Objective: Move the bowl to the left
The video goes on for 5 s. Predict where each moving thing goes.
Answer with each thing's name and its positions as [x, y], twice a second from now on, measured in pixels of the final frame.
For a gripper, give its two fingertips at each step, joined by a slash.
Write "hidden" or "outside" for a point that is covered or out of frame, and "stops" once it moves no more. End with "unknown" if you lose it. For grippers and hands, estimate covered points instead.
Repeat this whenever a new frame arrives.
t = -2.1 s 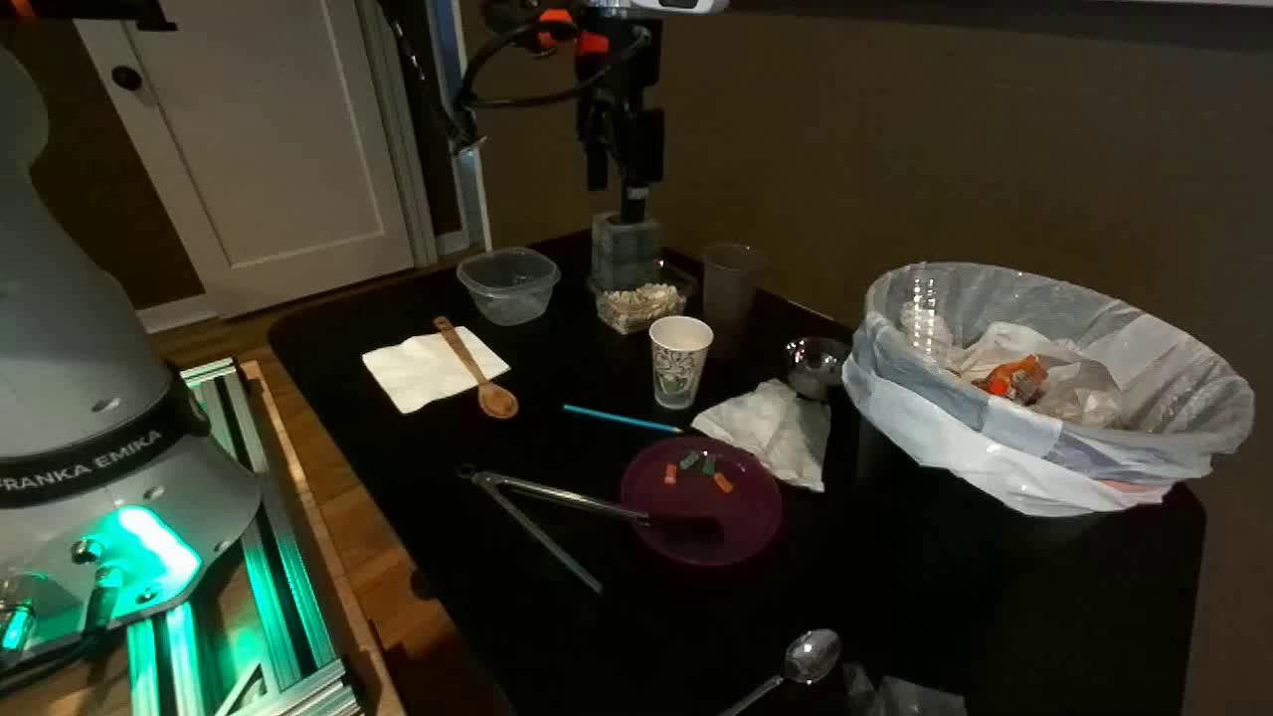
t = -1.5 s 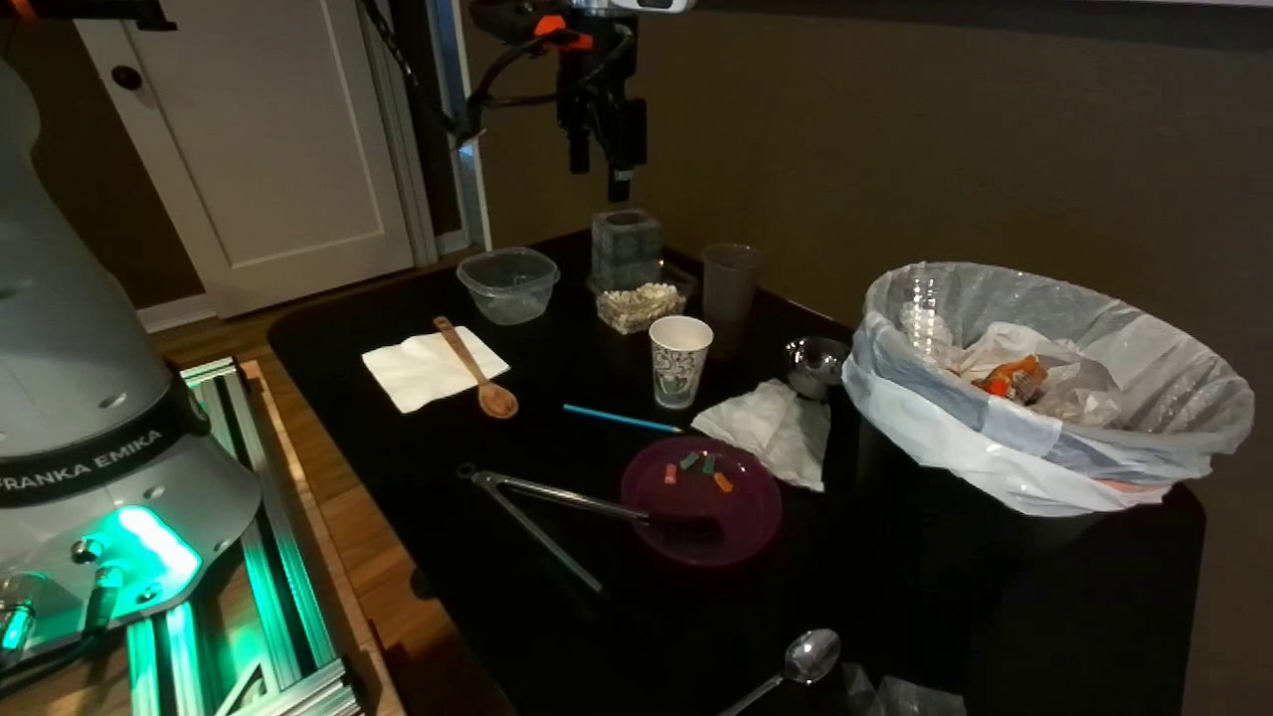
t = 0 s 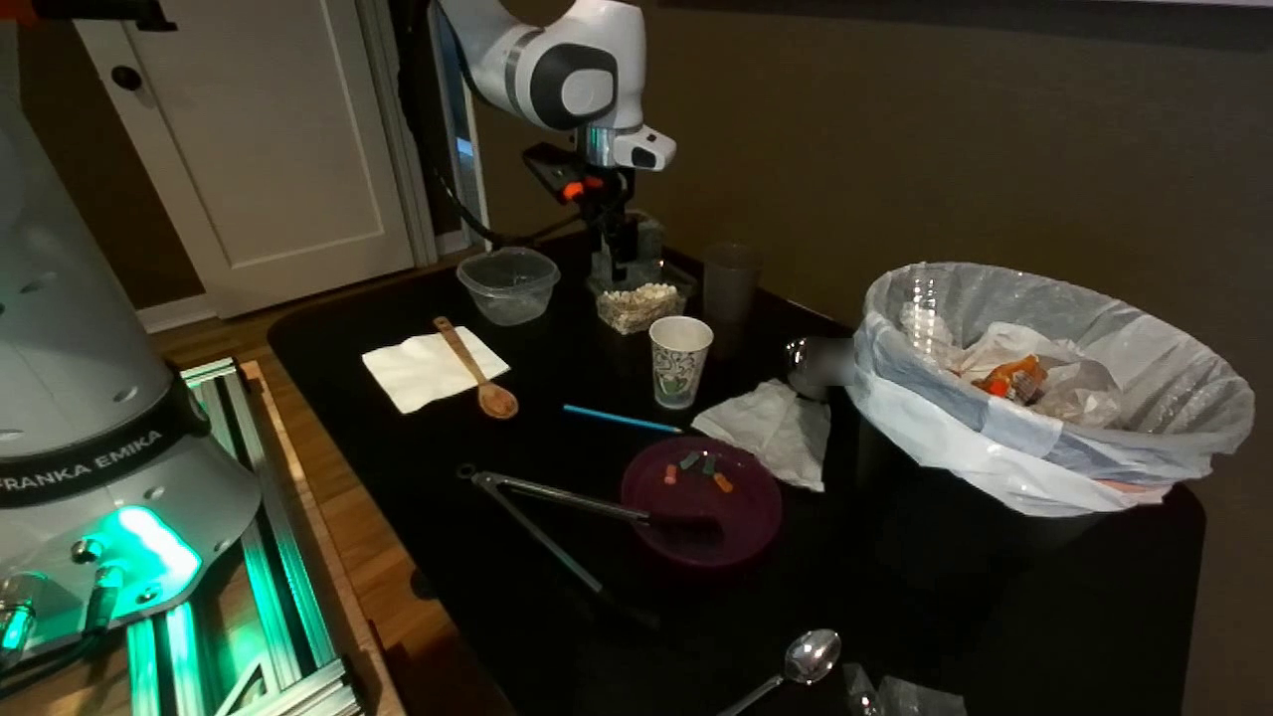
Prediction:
clear plastic bowl of popcorn: [640, 298] [640, 298] [641, 298] [639, 298] [620, 297] [603, 296] [601, 290] [599, 284] [589, 271] [558, 258] [524, 256]
gripper: [619, 277]/[596, 251] [632, 306]/[618, 281] [634, 320]/[627, 294] [621, 324]/[614, 300] [617, 322]/[614, 311] [615, 316]/[614, 311] [622, 302]/[621, 298] [616, 293]/[615, 289] [603, 283]/[602, 279] [583, 260]/[581, 256] [529, 263]/[527, 258]

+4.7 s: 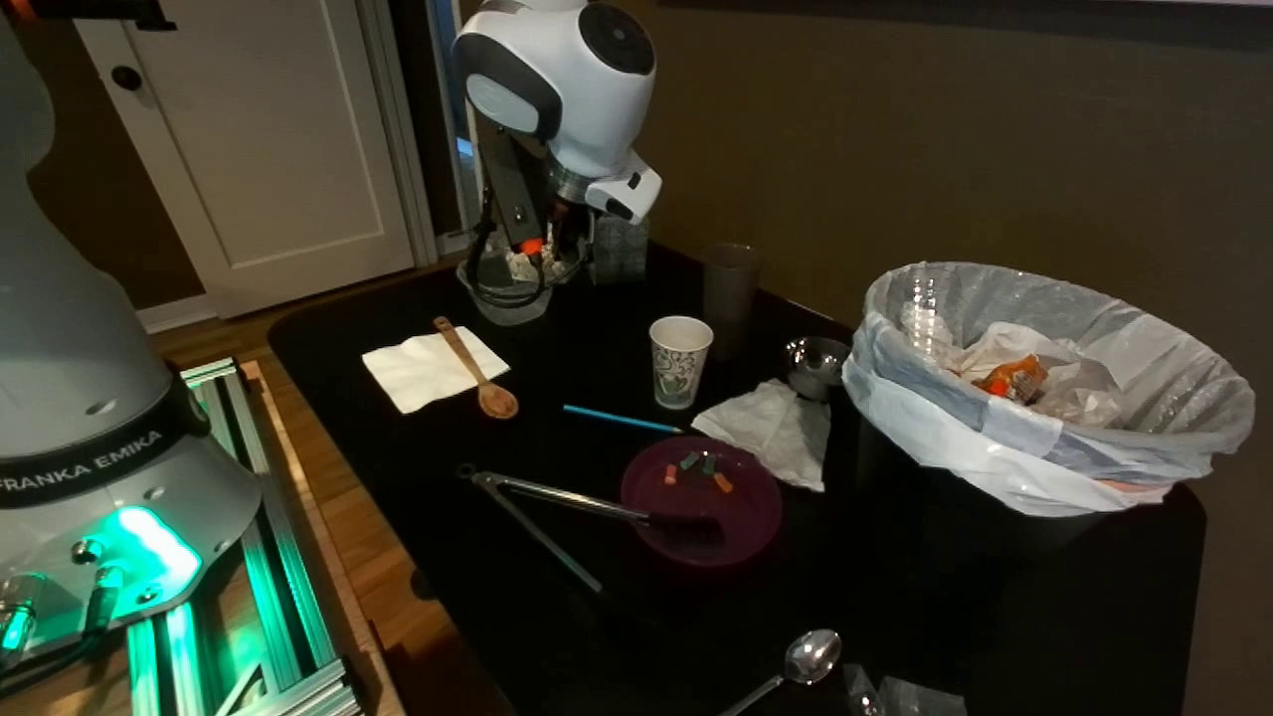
clear plastic bowl of popcorn: [539, 253] [510, 259] [475, 264] [428, 289] [428, 292] [366, 303] [337, 311] [342, 300] [342, 303] [346, 308] [350, 312]
gripper: [559, 258]/[558, 254] [521, 263]/[519, 259] [507, 266]/[504, 262] [470, 298]/[466, 294] [470, 304]/[466, 299] [413, 315]/[409, 311] [389, 321]/[385, 317] [390, 309]/[386, 306] [382, 310]/[378, 306] [398, 313]/[393, 309] [414, 319]/[382, 296]

